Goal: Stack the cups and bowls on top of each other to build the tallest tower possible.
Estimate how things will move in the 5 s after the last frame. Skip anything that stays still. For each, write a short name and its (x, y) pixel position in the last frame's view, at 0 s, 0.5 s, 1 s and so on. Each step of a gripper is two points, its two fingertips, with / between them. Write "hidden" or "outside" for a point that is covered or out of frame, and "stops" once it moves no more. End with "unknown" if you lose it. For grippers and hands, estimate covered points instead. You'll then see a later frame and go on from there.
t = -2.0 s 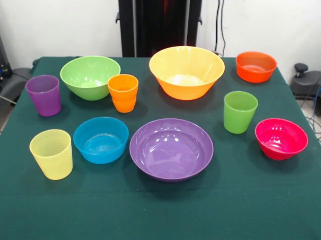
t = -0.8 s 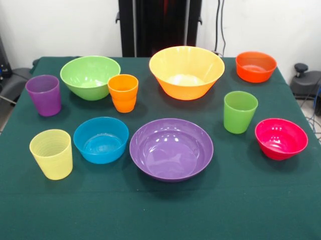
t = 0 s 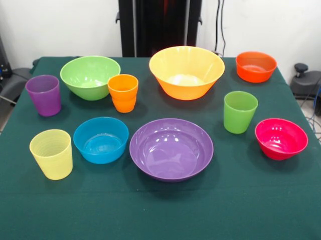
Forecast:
gripper: outside outside outside (235, 24)/(217, 23) (224, 49)/(208, 47) (220, 52)/(204, 50) (225, 40)/(208, 38) (219, 32)/(201, 30) (208, 26)/(189, 24) (204, 24)/(186, 21) (205, 23)/(187, 21)

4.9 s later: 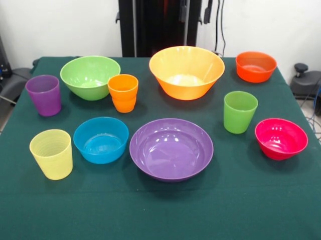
gripper: (205, 23)/(188, 21) (208, 21)/(190, 20) (210, 17)/(193, 16) (211, 23)/(195, 22) (215, 33)/(199, 33) (215, 45)/(199, 45) (213, 49)/(197, 48) (208, 46)/(191, 44) (205, 36)/(188, 34) (203, 37)/(185, 35) (202, 48)/(183, 45)

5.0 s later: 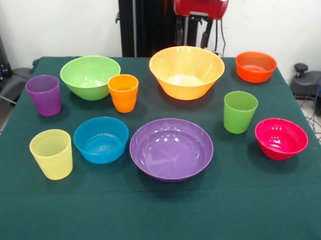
gripper: (202, 48)/(183, 45) (201, 57)/(182, 55) (201, 66)/(182, 63) (201, 71)/(183, 69) (201, 71)/(183, 69) (201, 68)/(182, 66) (197, 64)/(178, 62) (196, 65)/(177, 63) (194, 66)/(176, 63) (191, 71)/(172, 69) (190, 79)/(170, 76)

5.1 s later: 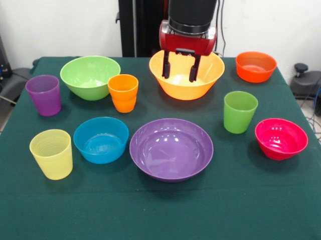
gripper: (190, 82)/(170, 79) (190, 90)/(170, 87) (190, 91)/(171, 88) (189, 93)/(170, 90) (189, 94)/(169, 91) (190, 93)/(170, 90) (191, 84)/(171, 81) (191, 74)/(170, 71) (190, 77)/(168, 73) (189, 86)/(166, 82) (190, 101)/(167, 97)

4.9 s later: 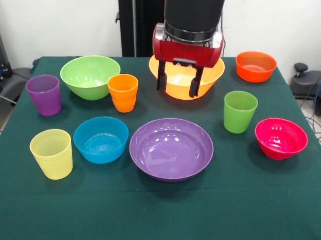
gripper: (190, 96)/(166, 92) (191, 111)/(168, 107) (190, 126)/(166, 122) (190, 130)/(166, 126) (191, 130)/(167, 126) (191, 130)/(167, 126) (200, 127)/(175, 124) (216, 121)/(191, 117) (218, 119)/(192, 115) (214, 119)/(190, 114) (205, 124)/(183, 120)

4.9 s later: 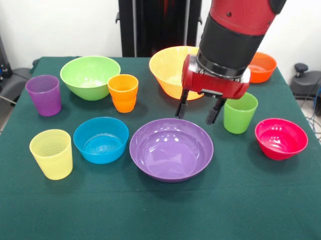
gripper: (206, 124)/(183, 119) (191, 131)/(171, 126) (186, 133)/(166, 127) (192, 128)/(171, 122) (203, 121)/(181, 115) (218, 122)/(195, 116) (223, 122)/(201, 116) (221, 122)/(199, 116) (222, 121)/(200, 115) (228, 126)/(206, 120) (225, 131)/(204, 125)

